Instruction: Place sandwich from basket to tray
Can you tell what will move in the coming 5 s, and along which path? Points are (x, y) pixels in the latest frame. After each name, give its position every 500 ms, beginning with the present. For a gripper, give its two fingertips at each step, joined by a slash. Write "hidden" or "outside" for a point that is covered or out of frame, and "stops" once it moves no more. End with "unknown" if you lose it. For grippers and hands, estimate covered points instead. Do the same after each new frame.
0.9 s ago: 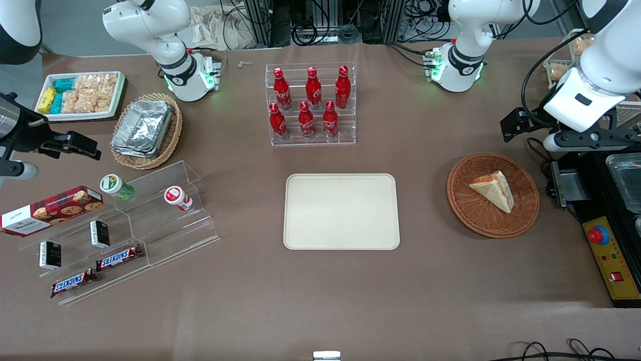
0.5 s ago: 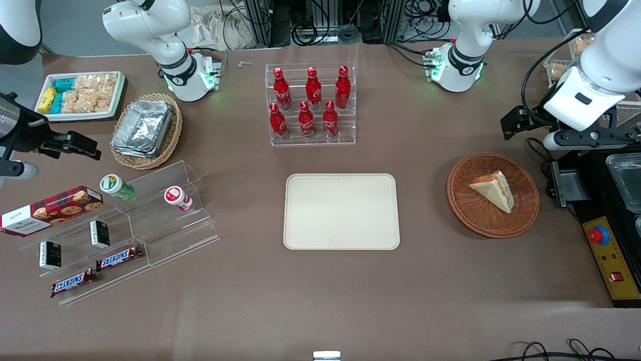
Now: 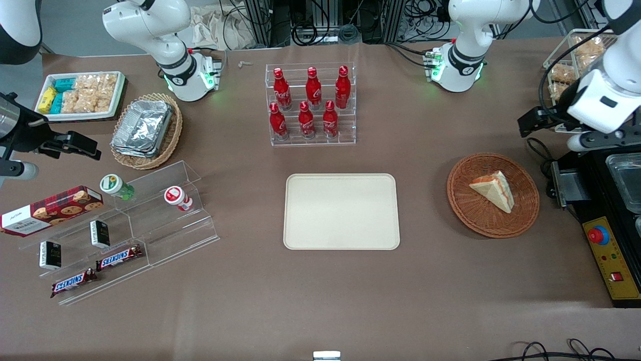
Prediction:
triangular sandwich: (494, 190) (494, 190) (494, 190) (494, 190) (494, 190) (494, 190) (494, 190) (494, 190) (495, 190) (504, 180) (516, 165)
gripper: (523, 135)/(564, 128) (552, 129)/(589, 118) (536, 147)/(562, 128) (522, 162)/(543, 141) (509, 175)/(528, 155) (499, 182)/(516, 163) (492, 190)/(508, 171) (488, 192)/(504, 174) (489, 190)/(498, 180) (496, 184)/(500, 179) (514, 161)/(519, 157)

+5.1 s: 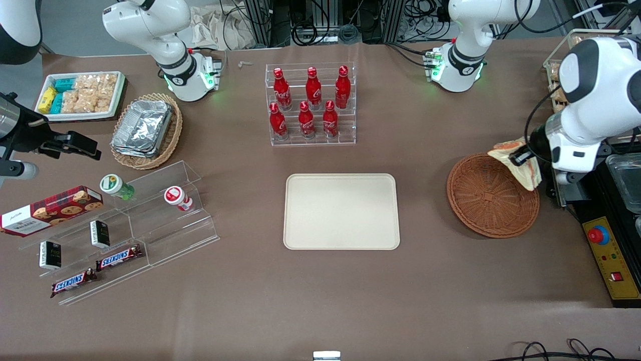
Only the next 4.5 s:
triangular sandwich: (518, 162) (460, 165) (410, 182) (387, 199) (382, 206) stops
gripper: (511, 159)/(516, 155) (456, 157)/(463, 154) (403, 166)/(409, 166) (384, 184)/(390, 184) (382, 196)/(387, 197) (380, 198)/(387, 199) (371, 202)/(396, 203) (374, 200)/(402, 200) (400, 194)/(433, 191) (437, 178)/(473, 176)

